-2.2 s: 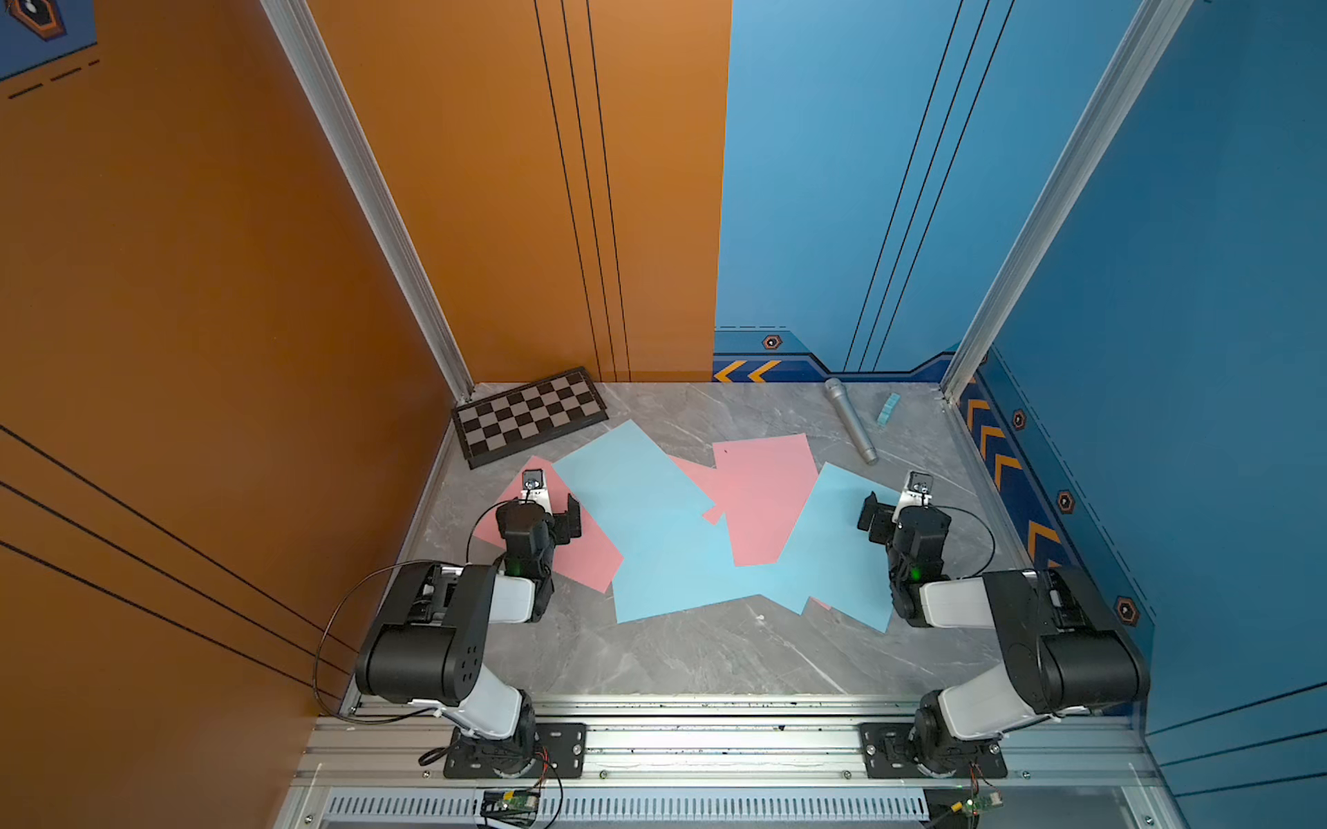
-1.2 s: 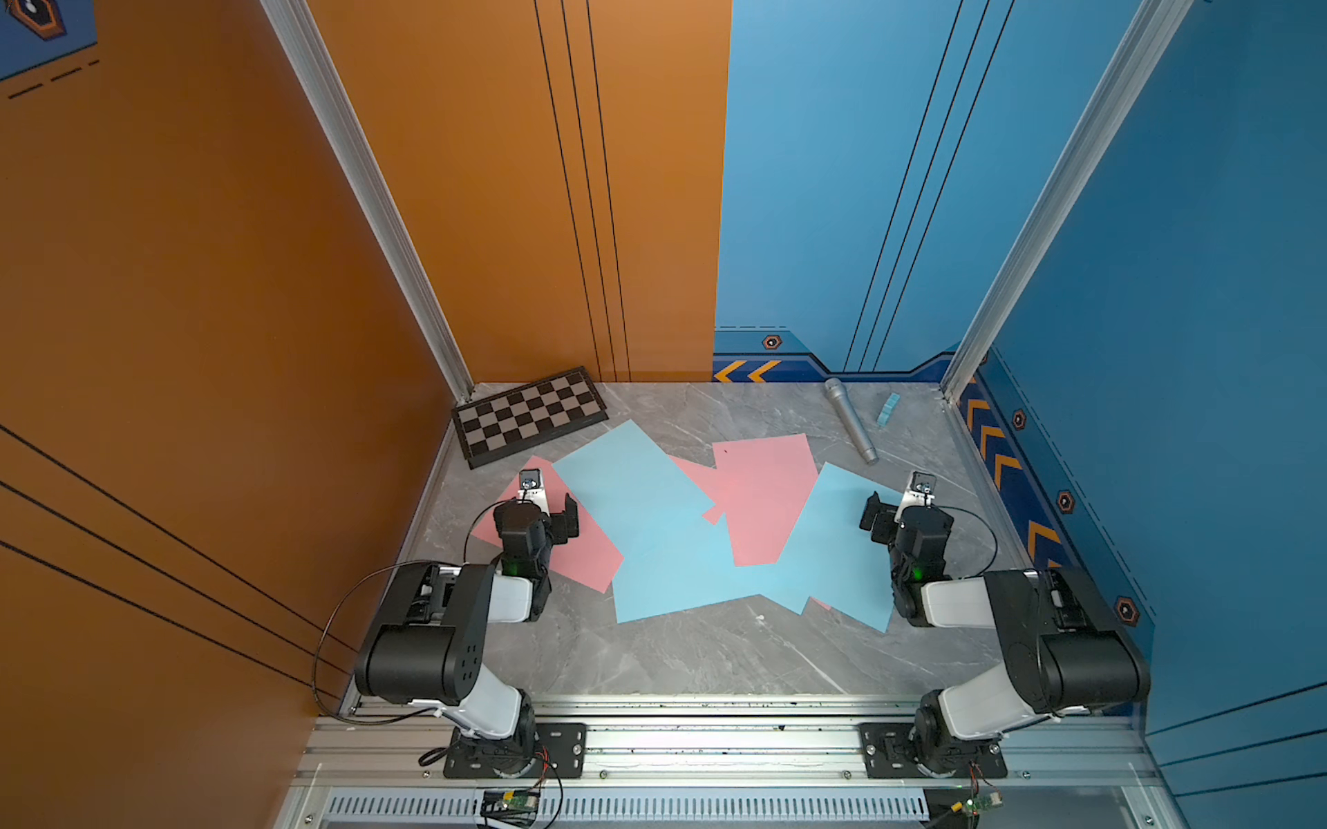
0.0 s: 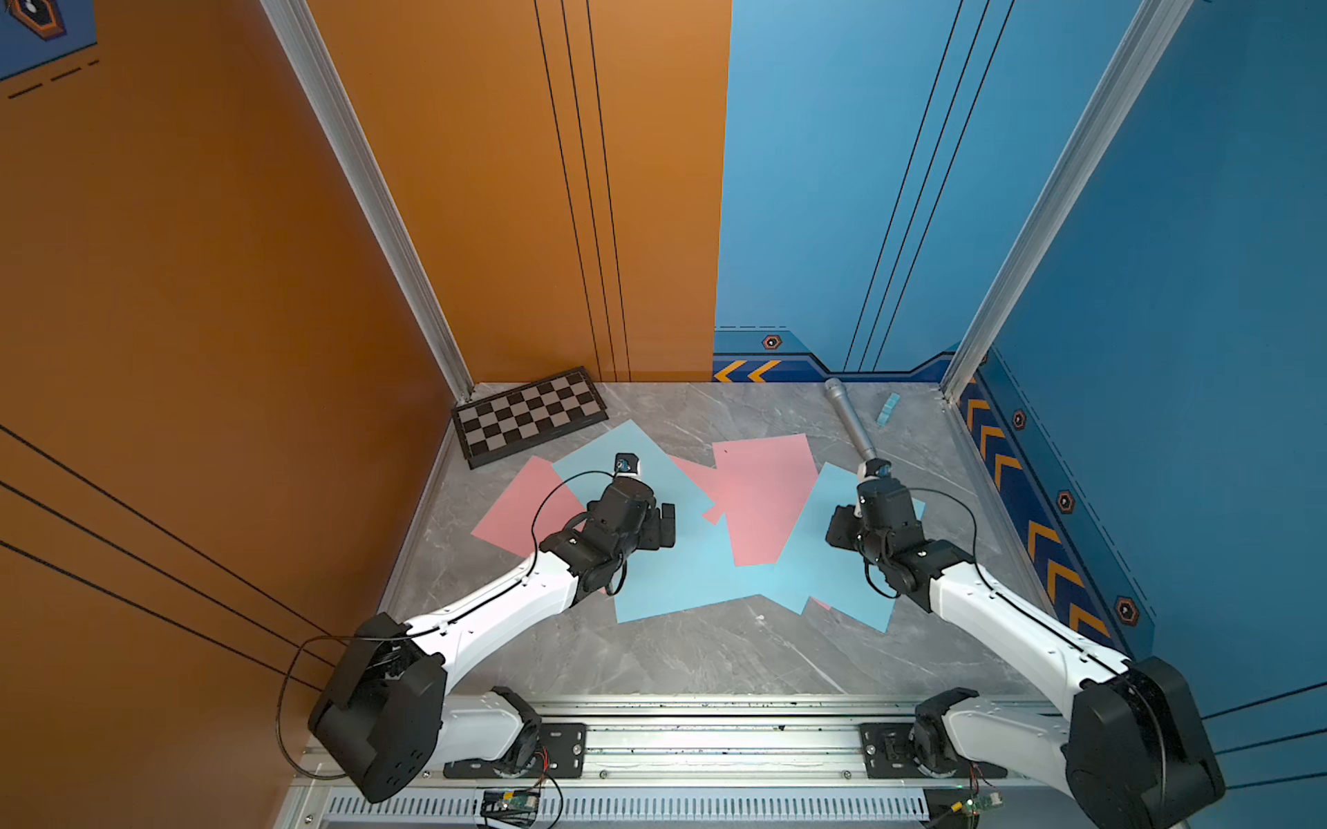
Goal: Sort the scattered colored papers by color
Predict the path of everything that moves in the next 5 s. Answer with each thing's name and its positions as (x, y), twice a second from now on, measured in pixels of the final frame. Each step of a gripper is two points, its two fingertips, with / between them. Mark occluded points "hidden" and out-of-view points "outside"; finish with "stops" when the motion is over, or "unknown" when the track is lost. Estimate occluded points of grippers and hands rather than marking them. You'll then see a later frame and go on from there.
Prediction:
light blue paper sheet: (637, 489) (637, 486) (637, 477) (640, 463) (644, 451) stops
light blue paper sheet: (850, 545) (848, 542) (848, 533) (841, 516) (834, 501) (834, 499) (837, 493) stops
light blue paper sheet: (693, 555) (695, 552) (701, 543) (712, 520) (720, 500) stops
pink paper sheet: (552, 524) (553, 522) (558, 516) (572, 499) (583, 485) stops
pink paper sheet: (771, 497) (770, 494) (767, 485) (769, 467) (771, 448) (771, 446) (771, 439) stops
pink paper sheet: (676, 512) (677, 510) (678, 506) (679, 489) (680, 474) stops
robot's left gripper: (619, 509)/(670, 511) (624, 550)/(671, 543) (638, 538)/(683, 529) (653, 506)/(695, 493) (659, 495)/(698, 479) (665, 482)/(708, 466) (603, 513)/(647, 493) (589, 520)/(626, 493) (605, 505)/(634, 475) (613, 497)/(638, 465) (614, 489)/(637, 456)
robot's right gripper: (840, 512)/(842, 512) (830, 564)/(831, 565) (816, 559)/(817, 559) (798, 528)/(799, 528) (798, 513)/(800, 513) (801, 505)/(803, 505) (805, 491)/(806, 492) (805, 480)/(811, 482) (723, 438)/(748, 444) (692, 412)/(716, 418) (689, 422)/(716, 428)

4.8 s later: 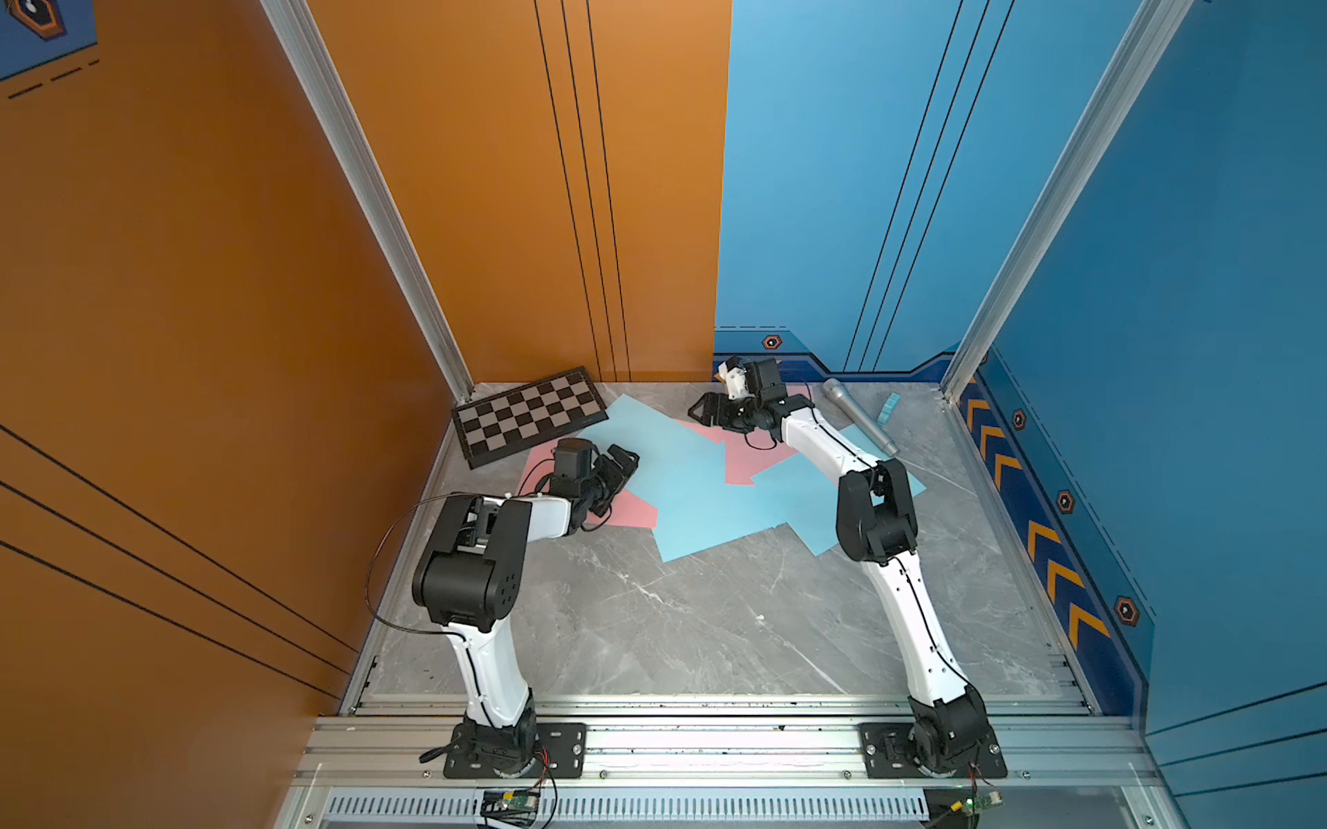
light blue paper sheet: (645, 450) (647, 450) (645, 450) (641, 448) (643, 448) (641, 448) (643, 450) (654, 446) (714, 468) (778, 492) (805, 522)
robot's left gripper: (614, 491)/(637, 458) (616, 485)/(637, 451) (617, 484)/(638, 451) (620, 485)/(641, 452) (618, 477)/(634, 451) (622, 464)/(629, 453) (627, 460)/(627, 459) (638, 441)/(638, 440) (672, 424)/(673, 423) (756, 462)/(757, 462) (793, 506)/(794, 507)
robot's right gripper: (689, 411)/(715, 417) (687, 426)/(714, 432) (681, 437)/(708, 442) (673, 450)/(698, 455) (675, 453)/(700, 458) (676, 453)/(701, 458) (687, 451)/(713, 456) (722, 420)/(751, 429) (753, 421)/(784, 433) (830, 409)/(862, 427) (866, 423)/(899, 446)

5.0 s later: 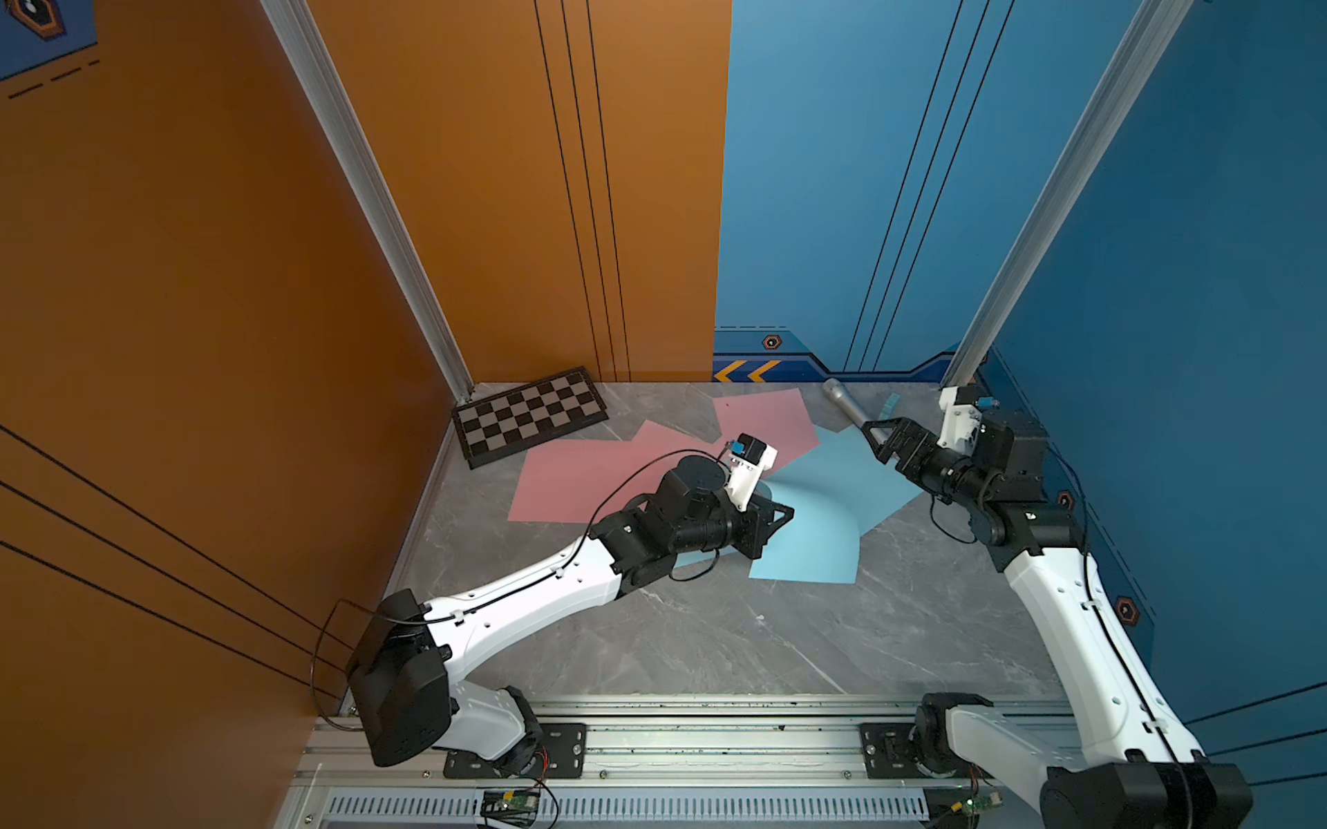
light blue paper sheet: (807, 524) (811, 582) (806, 582) stops
robot's left gripper: (793, 513)/(793, 513) (778, 591)/(779, 591) (767, 604)/(768, 604) (763, 612)/(764, 612) (748, 610)/(779, 607) (723, 567)/(774, 574) (757, 464)/(800, 476) (778, 450)/(812, 459) (780, 459)/(814, 464) stops
robot's right gripper: (865, 425)/(898, 448) (848, 467)/(882, 492) (838, 496)/(874, 520) (836, 493)/(871, 517) (845, 489)/(879, 516) (853, 499)/(885, 529) (859, 506)/(888, 538) (859, 503)/(886, 536) (858, 487)/(881, 521) (853, 472)/(872, 507) (851, 475)/(867, 503)

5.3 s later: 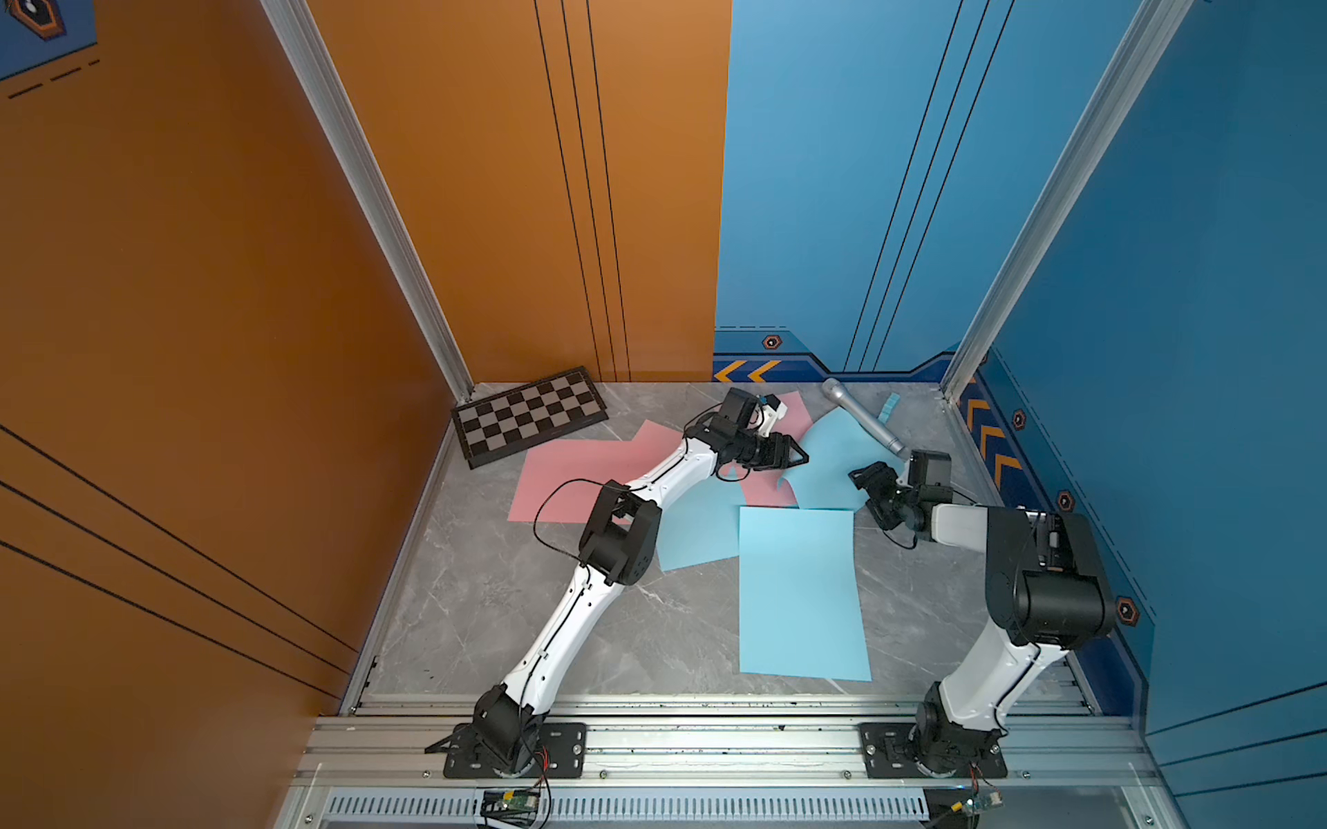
light blue paper sheet: (840, 462) (838, 460) (836, 458) (838, 446) (823, 429) (798, 477) (847, 536) (854, 554) (852, 555) (851, 545) (852, 533)
robot's left gripper: (791, 461)/(809, 460) (794, 464)/(813, 462) (799, 459)/(809, 458) (804, 435)/(813, 434) (813, 391)/(821, 389) (811, 380)/(821, 377) (779, 422)/(803, 418) (814, 468)/(842, 471) (835, 495)/(863, 499) (831, 504)/(862, 508) (833, 508)/(864, 511)
robot's right gripper: (851, 475)/(867, 503) (850, 475)/(866, 503) (849, 474)/(866, 504) (870, 472)/(887, 505) (870, 451)/(878, 481) (837, 449)/(841, 479) (858, 467)/(878, 500) (883, 527)/(912, 568) (876, 575)/(905, 621) (870, 547)/(894, 591) (873, 524)/(891, 567)

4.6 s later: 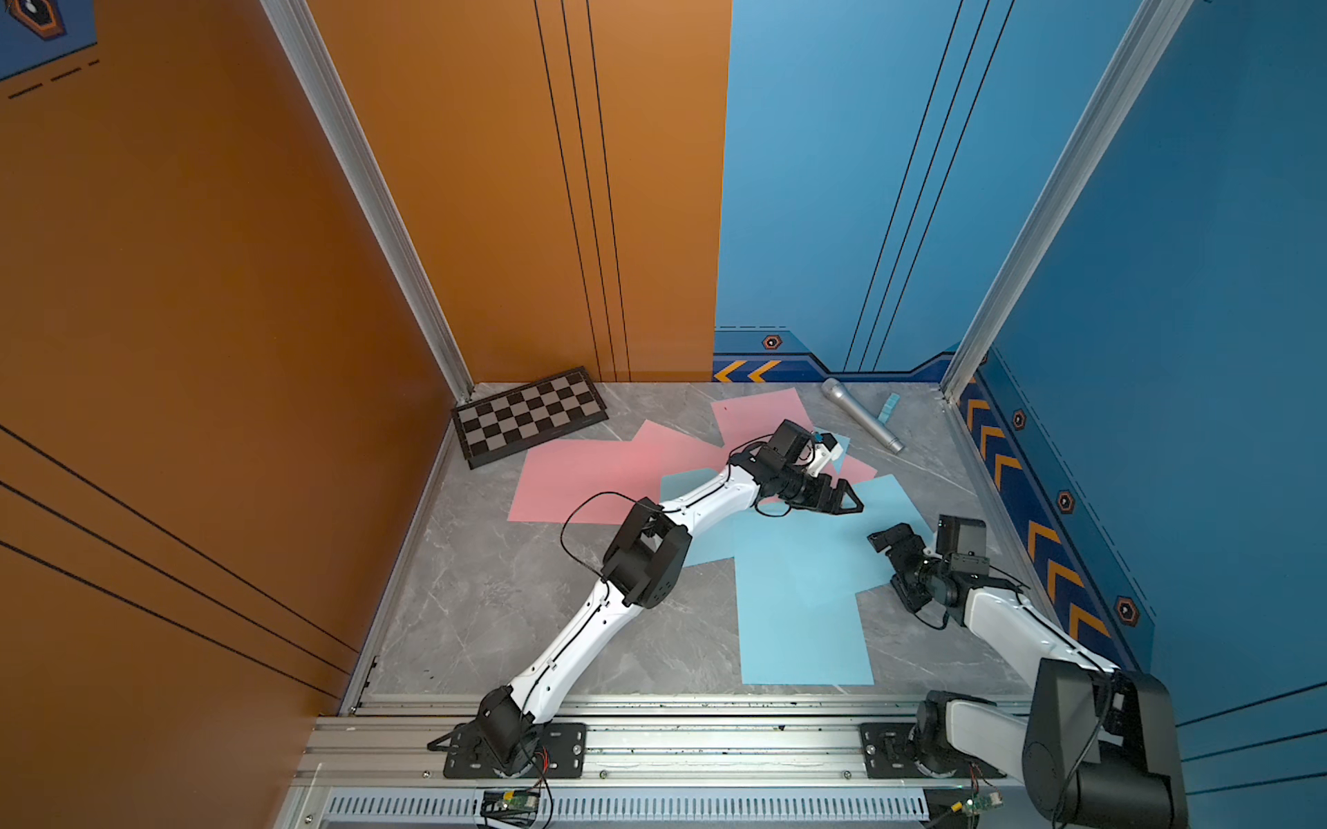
light blue paper sheet: (850, 541) (852, 530) (852, 523) (852, 519) (858, 494) (848, 464) (832, 458) (838, 455) (840, 451) (836, 448) (825, 438)
robot's left gripper: (833, 505)/(863, 509) (834, 508)/(864, 511) (833, 508)/(863, 510) (833, 508)/(862, 509) (823, 479)/(854, 478) (765, 402)/(793, 398) (783, 419)/(800, 414) (785, 406)/(792, 398) (814, 412)/(819, 405) stops
robot's right gripper: (871, 539)/(892, 582) (871, 517)/(887, 557) (863, 507)/(873, 542) (865, 514)/(867, 526) (872, 497)/(874, 506) (845, 450)/(851, 453) (827, 450)/(833, 449) (850, 448)/(855, 448) (851, 437)/(855, 438) (858, 441)/(862, 443) (859, 440)/(881, 453)

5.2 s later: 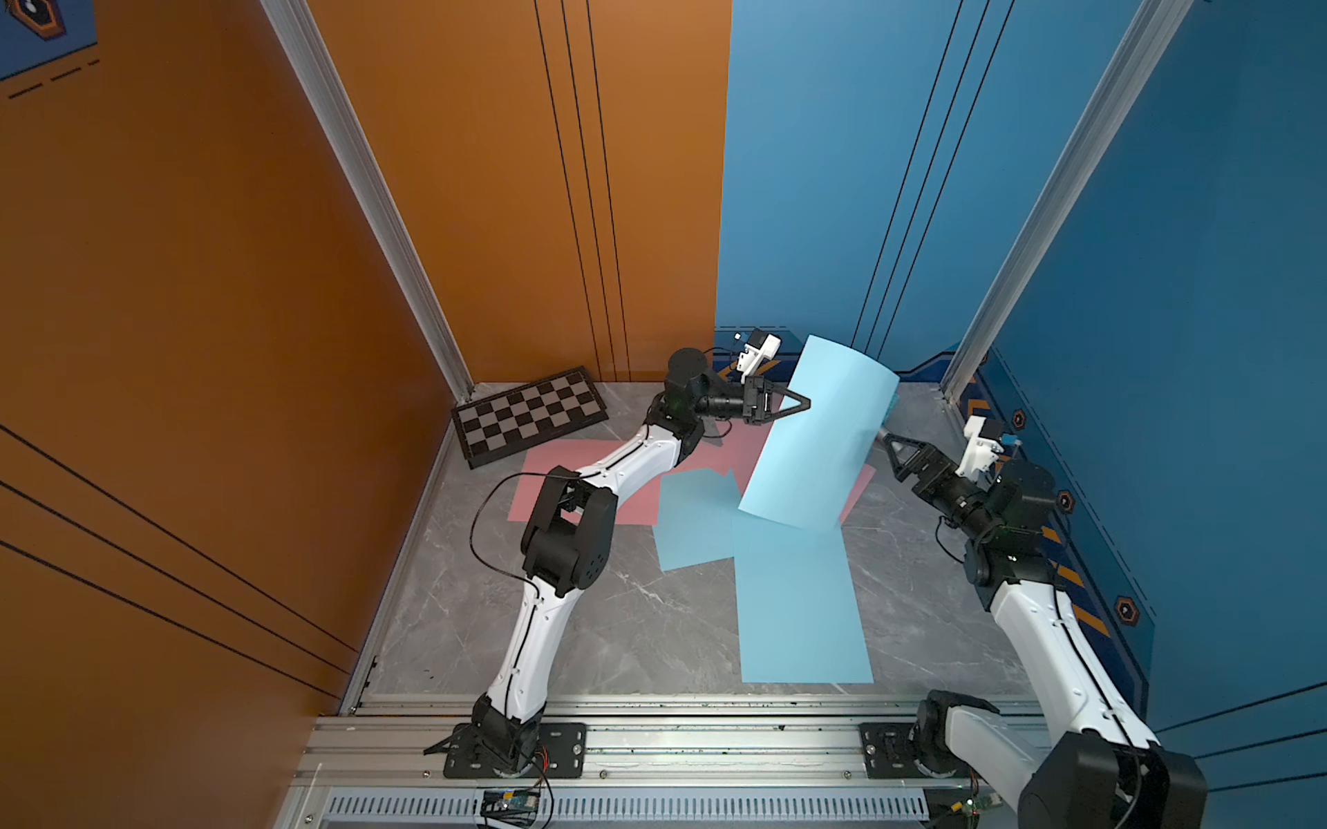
light blue paper sheet: (798, 595) (798, 595) (798, 595) (798, 595) (798, 595) (798, 595) (798, 595) (798, 594) (802, 591) (818, 586) (823, 582)
light blue paper sheet: (821, 433) (802, 427) (858, 457) (819, 528) (805, 572) (801, 589) (802, 584) (799, 582) (799, 583) (820, 583) (823, 576)
robot's left gripper: (809, 404)/(809, 404) (820, 405)/(820, 405) (849, 453)/(850, 453) (776, 525)/(776, 524) (768, 554)/(769, 554) (762, 560)/(763, 560) (760, 558)/(761, 558) (752, 560)/(770, 553) (714, 487)/(748, 469) (732, 467)/(766, 451) (723, 436)/(753, 418)
robot's right gripper: (886, 437)/(912, 457) (934, 445)/(957, 478) (947, 457)/(966, 496) (947, 456)/(964, 496) (934, 458)/(952, 497) (861, 514)/(862, 515) (832, 567)/(833, 568) (824, 569)/(825, 570) (832, 571)/(834, 572) (855, 566)/(856, 566) (837, 506)/(876, 520)

